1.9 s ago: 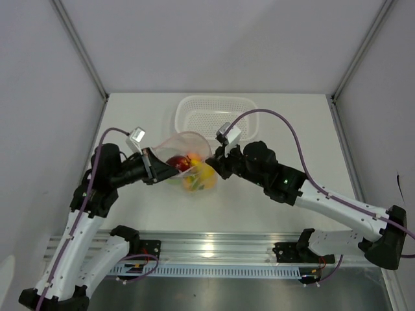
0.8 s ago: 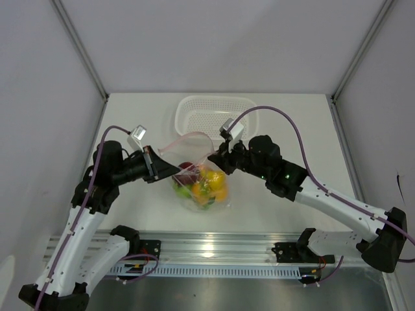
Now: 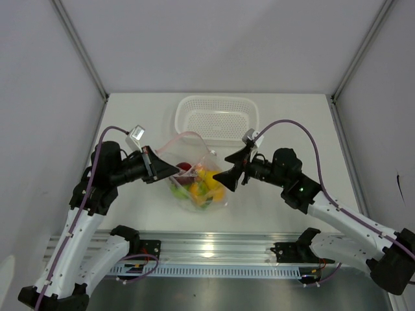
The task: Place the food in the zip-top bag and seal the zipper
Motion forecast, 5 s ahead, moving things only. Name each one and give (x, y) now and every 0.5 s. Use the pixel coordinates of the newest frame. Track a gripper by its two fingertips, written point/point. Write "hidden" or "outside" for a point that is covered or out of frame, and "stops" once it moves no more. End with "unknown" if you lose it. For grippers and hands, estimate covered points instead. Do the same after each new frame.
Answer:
clear zip-top bag of food: (195, 172) (194, 173) (192, 172) (190, 171) (191, 173) (195, 176) (197, 184) (197, 187) (199, 188) (194, 189) (190, 193)
robot's left gripper: (178, 169)/(178, 169) (178, 170)/(178, 170) (178, 170)/(178, 170) (177, 170)/(177, 170) (161, 157)/(161, 157) (163, 153)/(171, 155) (194, 156)/(200, 176) (197, 154)/(204, 177) (195, 169)/(199, 179) (195, 174)/(195, 174) (196, 175)/(196, 175)
robot's right gripper: (213, 176)/(224, 159) (208, 170)/(216, 154) (202, 169)/(206, 154) (202, 159)/(202, 159) (204, 164)/(204, 164) (202, 170)/(202, 170) (201, 171)/(201, 171) (203, 172)/(203, 172) (205, 170)/(205, 170) (207, 179)/(205, 166) (200, 179)/(198, 172)

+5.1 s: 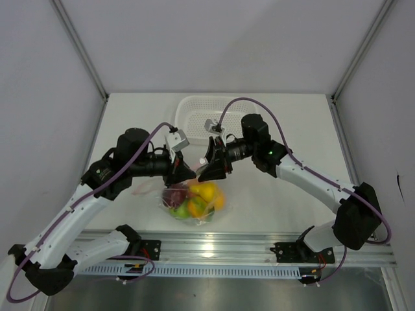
clear zip-top bag of food: (189, 194) (191, 196) (191, 197) (191, 197) (193, 198) (193, 198) (194, 197) (203, 195) (189, 206) stops
robot's left gripper: (196, 175)/(196, 175) (192, 167)/(198, 180) (200, 164)/(204, 171) (202, 168)/(203, 169) (203, 170)/(203, 170) (204, 172)/(204, 172) (202, 172)/(202, 172) (202, 172)/(202, 172) (202, 176)/(202, 176) (203, 172)/(203, 172) (204, 173)/(204, 173)
robot's right gripper: (198, 180)/(196, 174) (194, 179)/(194, 179) (193, 183)/(193, 183) (194, 182)/(194, 182) (197, 182)/(197, 181) (197, 182)/(197, 182) (201, 175)/(201, 175) (203, 169)/(203, 168) (201, 177)/(200, 168) (210, 193)/(206, 176) (199, 189)/(197, 183)

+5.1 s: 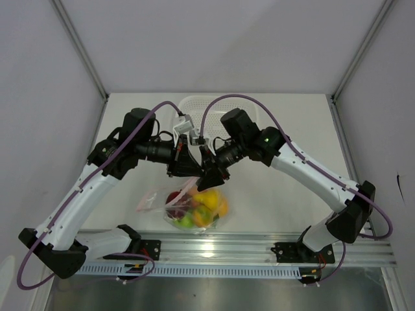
clear zip-top bag of food: (191, 205) (192, 205) (192, 205) (192, 207) (195, 205) (202, 196) (203, 193) (203, 191) (199, 189) (189, 191) (191, 192)
robot's left gripper: (204, 173)/(204, 173) (204, 174)/(204, 174) (204, 175)/(204, 175) (204, 175)/(204, 175) (202, 172)/(202, 172) (201, 172)/(202, 173) (202, 175)/(202, 176) (197, 167)/(203, 178) (197, 171)/(197, 171) stops
robot's right gripper: (197, 190)/(196, 185) (198, 191)/(197, 188) (201, 195)/(200, 191) (199, 193)/(198, 192) (197, 186)/(197, 186) (200, 176)/(200, 176) (201, 168)/(201, 168) (203, 168)/(203, 168) (205, 171)/(205, 170) (204, 186)/(204, 177) (200, 180)/(200, 174)

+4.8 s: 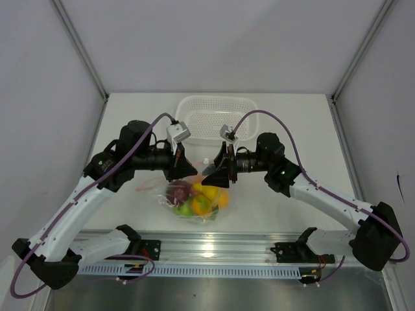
robot's left gripper: (197, 172)/(197, 172) (198, 173)/(198, 173) (197, 165)/(202, 174) (206, 161)/(208, 165) (207, 162)/(208, 166) (207, 162)/(208, 166) (206, 164)/(207, 167) (206, 166)/(206, 166) stops

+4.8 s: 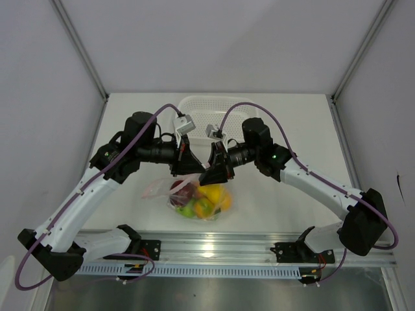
clear zip-top bag of food: (195, 194) (198, 192) (200, 189) (198, 187) (197, 185) (194, 189) (194, 193) (197, 182) (194, 182) (193, 186) (193, 189)
robot's left gripper: (205, 169)/(205, 169) (204, 168)/(204, 168) (201, 166)/(201, 166) (201, 166)/(201, 166) (198, 167)/(198, 167) (199, 168)/(199, 168) (198, 170)/(198, 170) (193, 168)/(193, 168) (191, 171)/(191, 171) (195, 173)/(195, 173) (195, 175)/(195, 175)
robot's right gripper: (199, 184)/(198, 180) (197, 177)/(197, 177) (203, 168)/(203, 168) (215, 157)/(215, 157) (211, 163)/(212, 154) (204, 173)/(203, 163) (196, 177)/(196, 177) (217, 158)/(217, 158) (213, 167)/(216, 152) (203, 173)/(200, 160) (198, 174)/(198, 174)

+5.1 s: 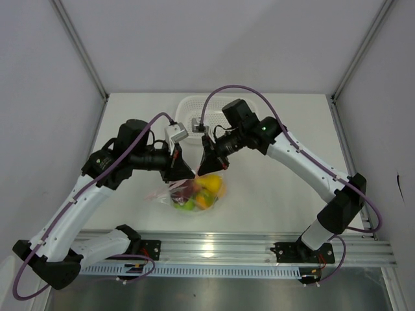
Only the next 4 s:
clear zip-top bag of food: (193, 190) (197, 182) (192, 180) (190, 178) (188, 177) (183, 185) (166, 172) (160, 167) (160, 166)
robot's left gripper: (195, 175)/(195, 175) (189, 167)/(189, 167) (173, 166)/(173, 166) (163, 165)/(163, 165) (154, 166)/(154, 166) (141, 158)/(155, 160) (106, 153)/(132, 151) (123, 159)/(146, 161) (142, 162)/(162, 166)
robot's right gripper: (198, 174)/(198, 174) (204, 159)/(204, 159) (210, 154)/(210, 154) (214, 150)/(214, 150) (213, 151)/(213, 151) (194, 158)/(194, 158) (167, 142)/(167, 142) (159, 136)/(168, 133) (174, 124)/(192, 117)

